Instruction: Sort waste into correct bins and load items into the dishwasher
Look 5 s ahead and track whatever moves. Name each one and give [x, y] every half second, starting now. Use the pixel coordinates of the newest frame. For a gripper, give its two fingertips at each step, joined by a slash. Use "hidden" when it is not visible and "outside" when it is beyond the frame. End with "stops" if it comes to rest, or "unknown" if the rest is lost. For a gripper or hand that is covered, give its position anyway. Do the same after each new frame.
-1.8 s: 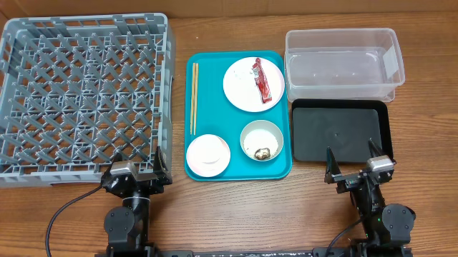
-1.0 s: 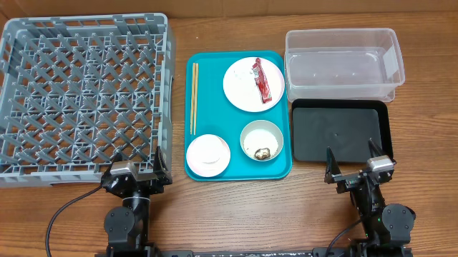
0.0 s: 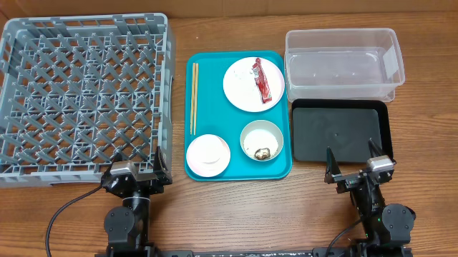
crumpled white napkin: [243, 79] [243, 79] [243, 79] [243, 79] [243, 79] [243, 79] [243, 79] [236, 79] [243, 68] [251, 56] [288, 60]
robot's left gripper: [121, 154]/[157, 148] [130, 151]/[165, 149] [122, 137]/[161, 138] [135, 92]/[173, 90] [151, 95]/[184, 91] [155, 97]/[187, 90] [166, 109]/[196, 103] [154, 113]/[195, 121] [157, 110]/[197, 115] [165, 109]/[202, 111] [172, 113]/[206, 112]
robot's right gripper: [329, 147]/[368, 140] [327, 148]/[365, 139] [336, 138]/[379, 122] [310, 74]/[336, 63] [249, 79]/[277, 68] [236, 79]/[266, 70] [228, 73]/[256, 65] [236, 86]/[248, 83] [247, 85]/[247, 85] [260, 56]/[260, 56] [291, 47]/[291, 47]

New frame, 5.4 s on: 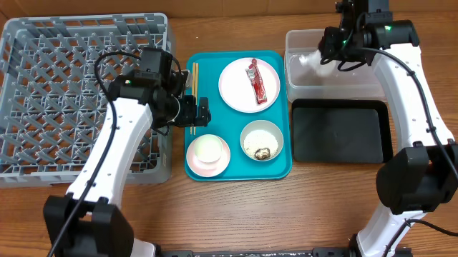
crumpled white napkin: [317, 63] [323, 77] [323, 76] [323, 76] [323, 76] [323, 76] [323, 76] hidden hidden [323, 76] [323, 76]
red wrapper: [257, 81] [257, 81] [257, 81] [260, 85] [286, 41] [311, 59] [298, 71] hidden hidden [298, 71] [298, 71]
robot's left gripper: [176, 119]/[209, 117] [179, 126]/[210, 123] [179, 126]/[210, 123] [179, 126]/[210, 123] [179, 126]/[210, 123] [179, 126]/[210, 123] [179, 126]/[210, 123] [178, 126]/[210, 123] [180, 130]/[209, 121] [133, 108]/[164, 97] [91, 148]/[135, 127]
robot's right gripper: [319, 47]/[331, 48] [266, 61]/[289, 58] [257, 79]/[273, 75] [265, 92]/[265, 92] [296, 51]/[296, 51] [310, 59]/[327, 63] [311, 59]/[334, 64] [274, 100]/[299, 100] [260, 111]/[279, 110] [218, 140]/[232, 135] [218, 145]/[229, 141]

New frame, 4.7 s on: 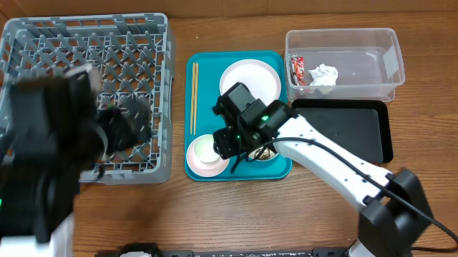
white cup: [208, 150] [210, 150] [218, 137] [221, 121] [224, 104] [214, 99] [202, 97] [139, 125] [77, 154] [80, 154] [89, 153]
robot's left gripper: [99, 129]/[144, 114] [103, 146]/[145, 125] [147, 114]/[180, 97] [196, 96]/[208, 91] [220, 103]/[219, 107] [224, 104]/[224, 109] [202, 102]/[210, 101] [115, 145]/[133, 128] [65, 171]/[86, 147] [66, 166]/[87, 141] [69, 164]/[83, 142]
robot's right gripper: [217, 149]/[231, 143] [222, 147]/[226, 146] [234, 131]/[234, 131] [241, 89]/[241, 89] [237, 91]/[237, 91] [237, 92]/[238, 88] [243, 90]/[248, 83] [254, 104]/[271, 99] [256, 102]/[273, 97] stops

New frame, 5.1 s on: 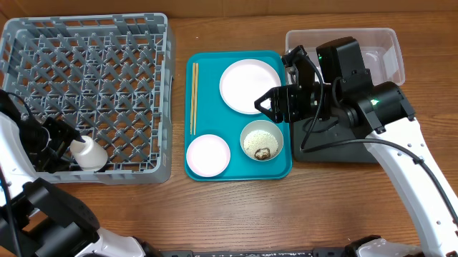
grey bowl: [261, 141] [261, 141] [261, 141] [261, 141] [261, 141] [261, 141] [261, 141] [266, 142] [272, 138] [282, 119] [308, 114]
white rice: [260, 143] [260, 143] [260, 143] [260, 143] [260, 143] [260, 143] [260, 143] [266, 145] [270, 140] [283, 122] [315, 120]
brown food scrap: [263, 153] [263, 153] [263, 153] [263, 153] [263, 153] [263, 153] [263, 153] [266, 154] [271, 150] [283, 130] [312, 126]
robot's left gripper: [71, 163]/[85, 141] [82, 130]/[107, 110] [137, 120]/[163, 113] [143, 135]/[171, 132] [127, 149]/[162, 144] [121, 147]/[170, 139] [126, 145]/[174, 139] [127, 145]/[174, 138] [127, 144]/[175, 138] [128, 141]/[176, 135] [128, 140]/[176, 133]
robot's right gripper: [257, 105]/[274, 101] [251, 104]/[279, 96] [267, 99]/[292, 98] [261, 125]/[279, 125] [241, 130]/[262, 127] [244, 125]/[265, 124] [239, 142]/[251, 142] [249, 143]/[249, 143] [250, 140]/[250, 140] [267, 109]/[267, 109] [300, 108]/[300, 108]

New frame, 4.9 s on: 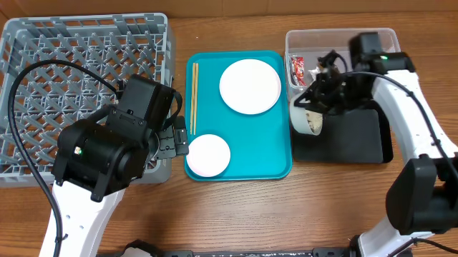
grey bowl: [306, 114] [315, 115] [317, 117] [317, 119] [316, 121] [314, 121] [298, 124] [278, 128] [266, 140] [260, 142] [261, 142]
white rice: [313, 118] [324, 130] [328, 135] stops
brown food scrap: [312, 126] hidden hidden [340, 143] [340, 143] [340, 143] hidden hidden hidden hidden hidden
robot's left gripper: [128, 141]/[176, 134] [129, 140]/[176, 133] [129, 140]/[176, 133] [129, 140]/[176, 133] [129, 139]/[177, 132] [130, 137]/[177, 130] [130, 137]/[177, 130] [129, 137]/[177, 130] [126, 135]/[175, 127] [143, 114]/[190, 108] [190, 99]/[212, 97]
robot's right gripper: [296, 105]/[297, 105] [316, 106]/[316, 106] [320, 107]/[320, 107] [319, 109]/[319, 109] [318, 110]/[318, 110] [316, 112]/[316, 112] [315, 119]/[315, 119] [263, 128]/[263, 128] [247, 140]/[248, 140] [256, 109]/[280, 109] [316, 82]/[344, 92]

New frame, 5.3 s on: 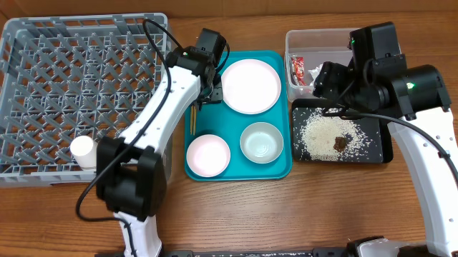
wooden chopstick: [196, 99] [196, 99] [196, 99] [196, 99] [197, 100] [200, 100] [203, 97] [177, 93] [140, 91] [144, 93] [150, 96]
robot's left gripper: [194, 99]/[210, 97] [194, 98]/[203, 98] [190, 92]/[199, 92] [192, 95]/[201, 95] [194, 101]/[202, 101] [200, 103]/[204, 103] [204, 111]/[204, 111] [186, 87]/[186, 87] [131, 90]/[131, 90] [144, 96]/[144, 96] [149, 100]/[151, 100]

